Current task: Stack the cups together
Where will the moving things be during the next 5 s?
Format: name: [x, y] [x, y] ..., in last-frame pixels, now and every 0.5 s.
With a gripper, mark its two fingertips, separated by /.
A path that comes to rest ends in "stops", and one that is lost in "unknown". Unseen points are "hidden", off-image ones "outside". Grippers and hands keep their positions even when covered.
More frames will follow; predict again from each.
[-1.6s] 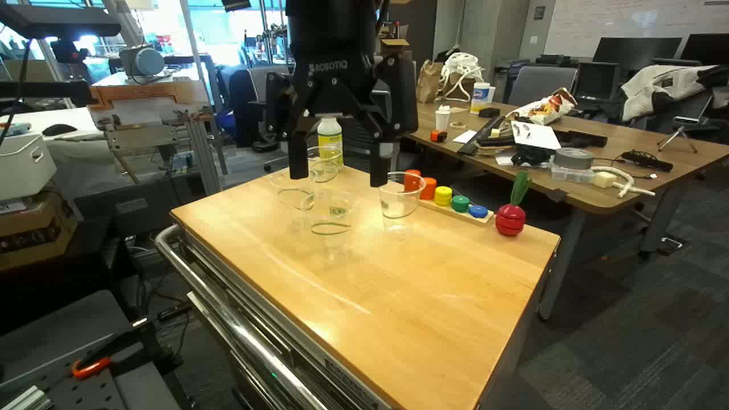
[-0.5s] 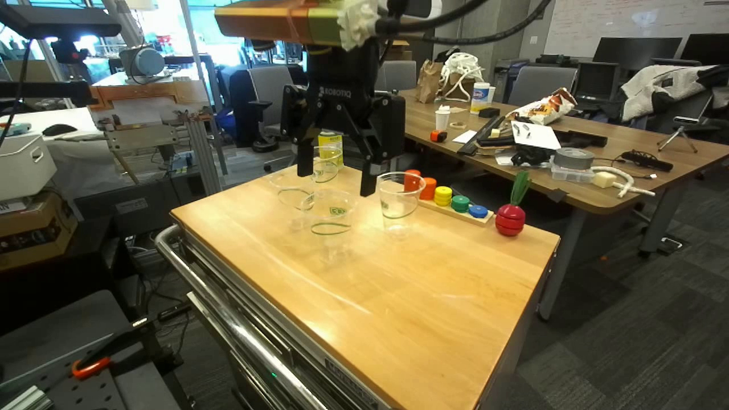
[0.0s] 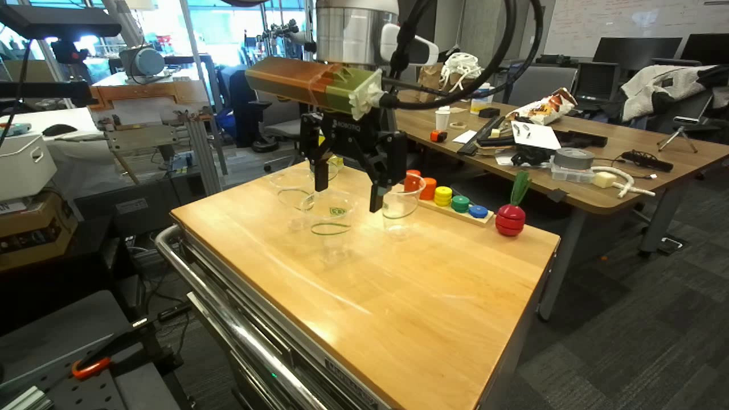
clear plastic cup with green stripe: [331, 226] [331, 226] [331, 226] [333, 225] [342, 226] [347, 211] [343, 175] [341, 142] [376, 150] [389, 148] [393, 157]
gripper: [374, 211]/[324, 193] [364, 225]/[317, 205] [365, 230]/[323, 209] [359, 236]/[341, 226] [364, 227]/[361, 225] [357, 225]/[353, 223] [339, 177]/[336, 175] [356, 141]/[355, 140] [392, 153]/[391, 152] [406, 143]/[405, 142] [403, 164]/[402, 163]

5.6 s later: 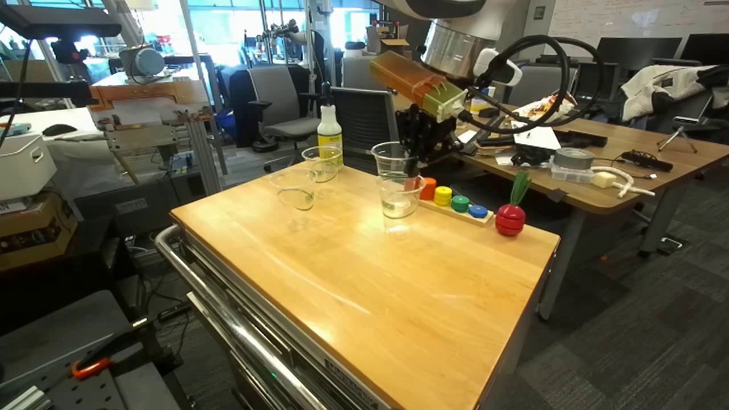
clear plastic cup with green stripe: [395, 174] [397, 185] [398, 195] [397, 201] [395, 196] [385, 179] [348, 149] [311, 120] [289, 110] [281, 118] [289, 131]
clear plastic cup with green stripe: [399, 204] [399, 204] [399, 205] [397, 205] [396, 200] [385, 183] [349, 153] [312, 124] [290, 115] [282, 123] [290, 136]
gripper: [412, 178]/[409, 176] [431, 190]/[407, 175] [433, 206]/[395, 183] [419, 207]/[402, 197] [413, 200]/[410, 198] [415, 169]/[412, 168] [383, 100]/[381, 98] [329, 79]/[326, 78] [297, 105]/[294, 103] [292, 110]/[289, 109] [310, 124]/[308, 123]

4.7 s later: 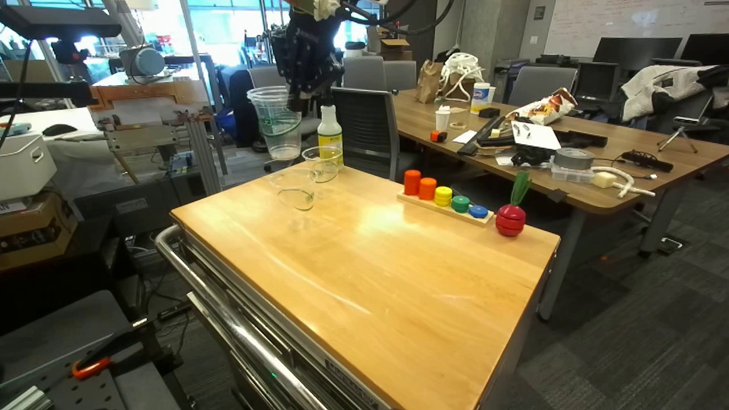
clear plastic cup with green stripe: [278, 121] [294, 136] [289, 147] [288, 157] [291, 172] [297, 189] stops
clear plastic cup with green stripe: [279, 125] [295, 141] [290, 151] [289, 161] [292, 175] [298, 192] stops
gripper: [297, 113]/[294, 111] [312, 132]/[309, 130] [307, 141]/[305, 140] [305, 152]/[302, 150] [303, 158]/[300, 156] [307, 159]/[300, 156] [322, 160]/[293, 146] [345, 167]/[308, 156] [341, 183]/[307, 174] [334, 189]/[301, 179] [323, 197]/[300, 189]

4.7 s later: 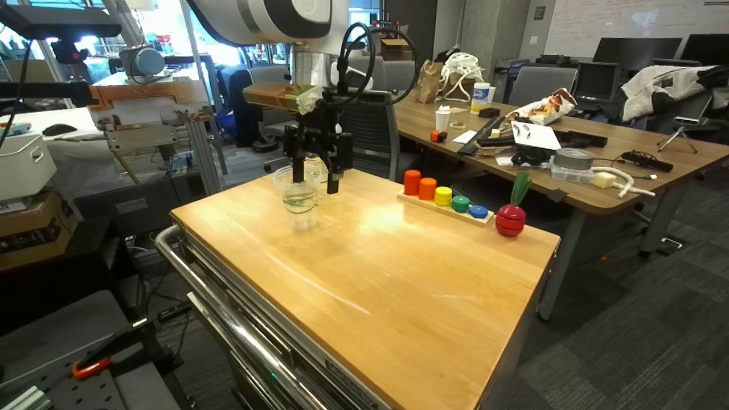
clear plastic cup with green stripe: [300, 195] [298, 195] [297, 195] [294, 190] [273, 146] [270, 109] [298, 103] [320, 110] [325, 119] [323, 129] [319, 140]
clear plastic cup with green stripe: [300, 198] [299, 198] [298, 198] [295, 193] [273, 150] [271, 112] [299, 107] [321, 114] [326, 122] [324, 132] [320, 143]
clear plastic cup with green stripe: [300, 202] [299, 202] [298, 202] [297, 197] [275, 153] [272, 116] [300, 110] [322, 117] [326, 126] [324, 136] [320, 147]
gripper: [332, 193]/[300, 183] [316, 195]/[303, 189] [309, 192]/[306, 190] [307, 182]/[304, 180] [287, 135]/[284, 134] [279, 94]/[276, 93] [312, 98]/[310, 96] [334, 105]/[332, 104] [341, 109]/[338, 108] [335, 123]/[333, 122] [330, 132]/[327, 130]

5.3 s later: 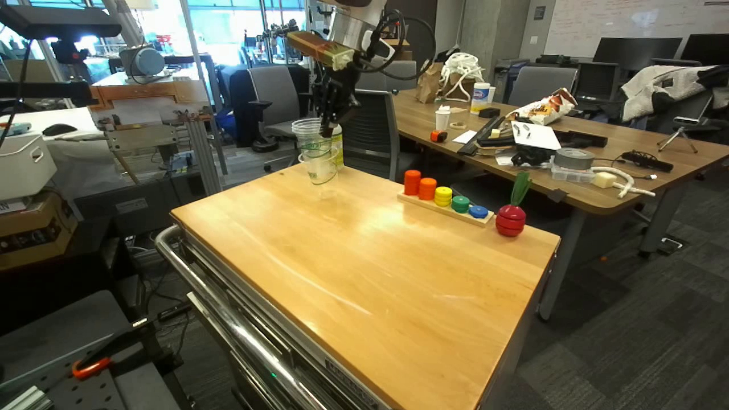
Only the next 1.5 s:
clear plastic cup with green stripe: [316, 147] [324, 171] stops
clear plastic cup with green stripe: [317, 150] [325, 173] stops
clear plastic cup with green stripe: [318, 154] [325, 175] stops
gripper: [327, 139]/[324, 137] [337, 156]/[323, 148] [351, 148]/[322, 137] [362, 103]/[329, 99]

